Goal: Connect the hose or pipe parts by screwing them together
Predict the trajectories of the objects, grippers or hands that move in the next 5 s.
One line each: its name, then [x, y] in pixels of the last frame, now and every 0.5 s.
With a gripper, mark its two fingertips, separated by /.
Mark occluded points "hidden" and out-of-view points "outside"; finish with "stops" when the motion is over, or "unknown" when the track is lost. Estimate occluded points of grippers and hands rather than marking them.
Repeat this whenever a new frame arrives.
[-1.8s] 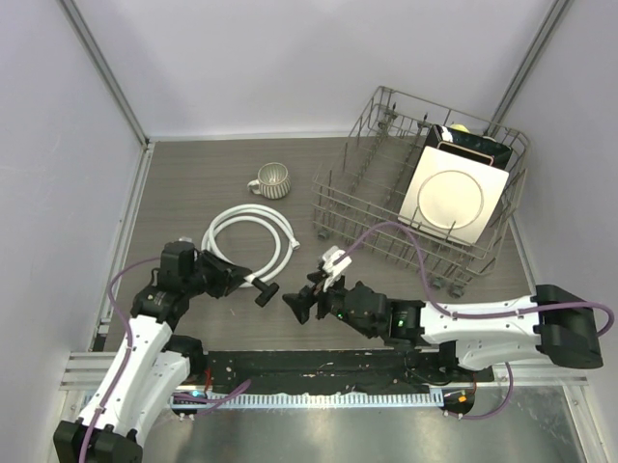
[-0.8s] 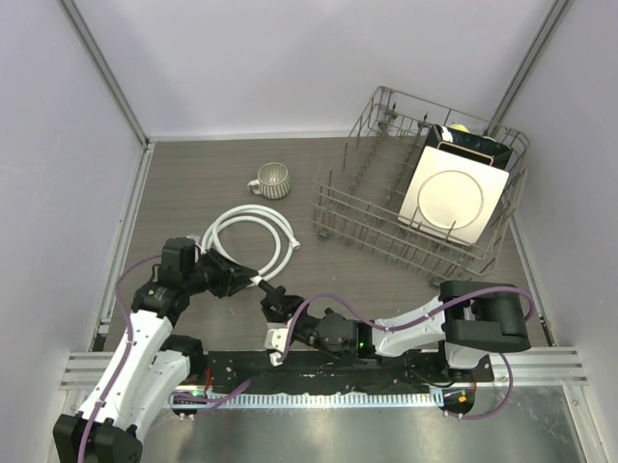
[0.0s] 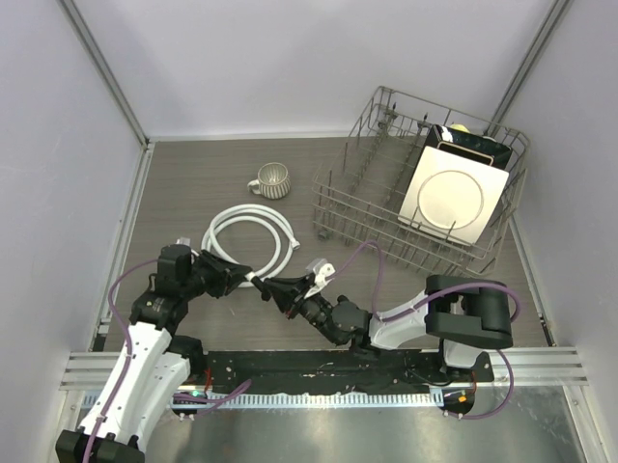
black T-shaped fitting: [264, 287] [268, 287] [269, 291] [269, 293] [269, 294] [268, 288] [266, 282] [276, 285] [282, 284] stops
robot's left gripper: [248, 272]/[250, 269] [250, 273]/[251, 270] [249, 278]/[250, 275] [250, 280]/[252, 276] [251, 279]/[253, 276] [250, 272]/[251, 269] [251, 263]/[252, 260] [254, 271]/[258, 252] [249, 284]/[258, 259] [251, 284]/[262, 261] [264, 278]/[274, 256]
robot's right gripper: [267, 282]/[270, 279] [275, 283]/[284, 280] [277, 304]/[293, 277] [281, 313]/[276, 287] [276, 308]/[265, 292] [265, 291]/[265, 284] [262, 284]/[268, 276] [273, 283]/[279, 279] [283, 280]/[289, 277] [283, 274]/[289, 271] [285, 278]/[290, 277]

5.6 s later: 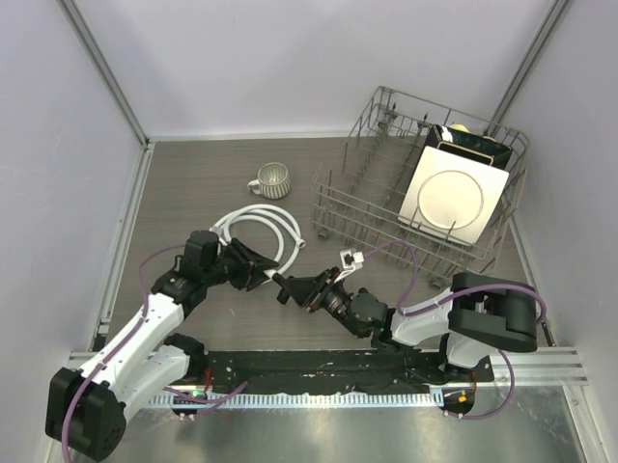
black T-shaped fitting: [285, 288] [285, 292] [281, 292] [280, 294] [279, 295] [274, 288] [270, 280] [273, 280] [272, 282] stops
robot's left gripper: [273, 272]/[277, 264] [273, 273]/[275, 270] [270, 273]/[272, 269] [270, 275]/[272, 271] [270, 277]/[272, 273] [266, 272]/[268, 268] [260, 265]/[260, 260] [260, 264]/[261, 260] [259, 268]/[261, 264] stops
robot's right gripper: [284, 279]/[289, 278] [291, 282]/[300, 278] [302, 287]/[321, 264] [292, 304]/[291, 277] [287, 308]/[278, 289] [276, 291]/[277, 283] [266, 283]/[273, 277] [270, 281]/[279, 279] [287, 297]/[306, 279] [284, 301]/[283, 276] [269, 288]/[270, 279]

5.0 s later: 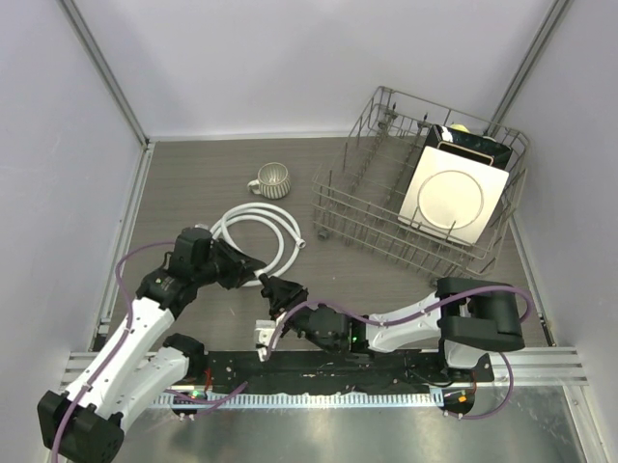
robot's right gripper: [269, 285]/[271, 277] [263, 282]/[271, 276] [266, 291]/[275, 288] [277, 298]/[300, 279] [280, 304]/[282, 276] [263, 295]/[260, 278] [257, 282]/[264, 274] [262, 283]/[270, 280] [282, 294]/[307, 286] [275, 298]/[287, 266] [268, 298]/[262, 283]

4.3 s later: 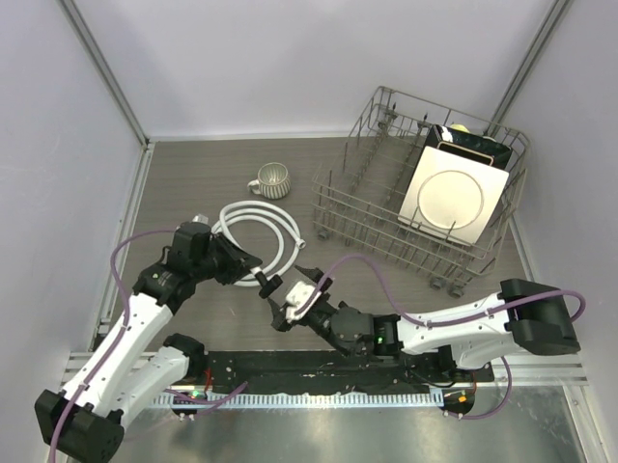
robot's left gripper: [257, 265]/[259, 261] [258, 266]/[261, 262] [257, 264]/[260, 260] [252, 257]/[254, 253] [249, 254]/[251, 250] [254, 258]/[257, 254] [257, 261]/[259, 257] [256, 263]/[258, 259] [254, 254]/[256, 250] [249, 263]/[251, 259] [250, 260]/[252, 256]
robot's right gripper: [271, 296]/[295, 266] [276, 302]/[271, 278] [261, 287]/[262, 279] [264, 271]/[272, 266] [263, 264]/[274, 262] [292, 274]/[313, 260] [283, 293]/[288, 264] [268, 284]/[267, 277] [266, 276]/[273, 268] [262, 283]/[268, 281] [271, 305]/[293, 288]

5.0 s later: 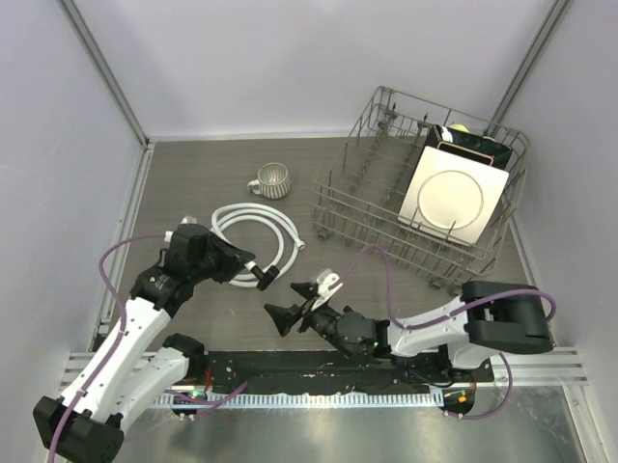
robot's right gripper: [267, 304]/[291, 283] [283, 296]/[291, 269] [263, 296]/[256, 276] [257, 280]/[261, 273] [263, 261]/[270, 256] [278, 271]/[291, 265] [288, 273]/[307, 246] [276, 303]/[274, 280] [258, 290]/[257, 284] [253, 282]/[260, 273] [254, 276]/[270, 266]

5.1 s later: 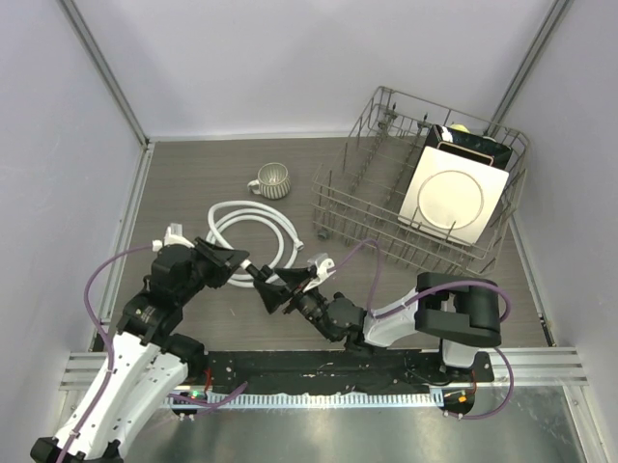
robot's left gripper: [244, 256]/[246, 252] [249, 257]/[253, 253] [251, 264]/[254, 261] [251, 261]/[255, 257] [249, 250]/[250, 246] [247, 247]/[248, 243] [248, 252]/[250, 248] [248, 256]/[251, 252] [253, 261]/[256, 258] [253, 249]/[254, 245] [252, 243]/[252, 242]
robot's right gripper: [258, 280]/[277, 268] [282, 277]/[303, 250] [272, 289]/[269, 267] [259, 281]/[259, 275] [256, 270]/[264, 263] [259, 261]/[266, 258] [281, 274]/[300, 263] [278, 280]/[290, 250] [265, 292]/[259, 273] [256, 275]/[261, 267] [267, 271]/[275, 265]

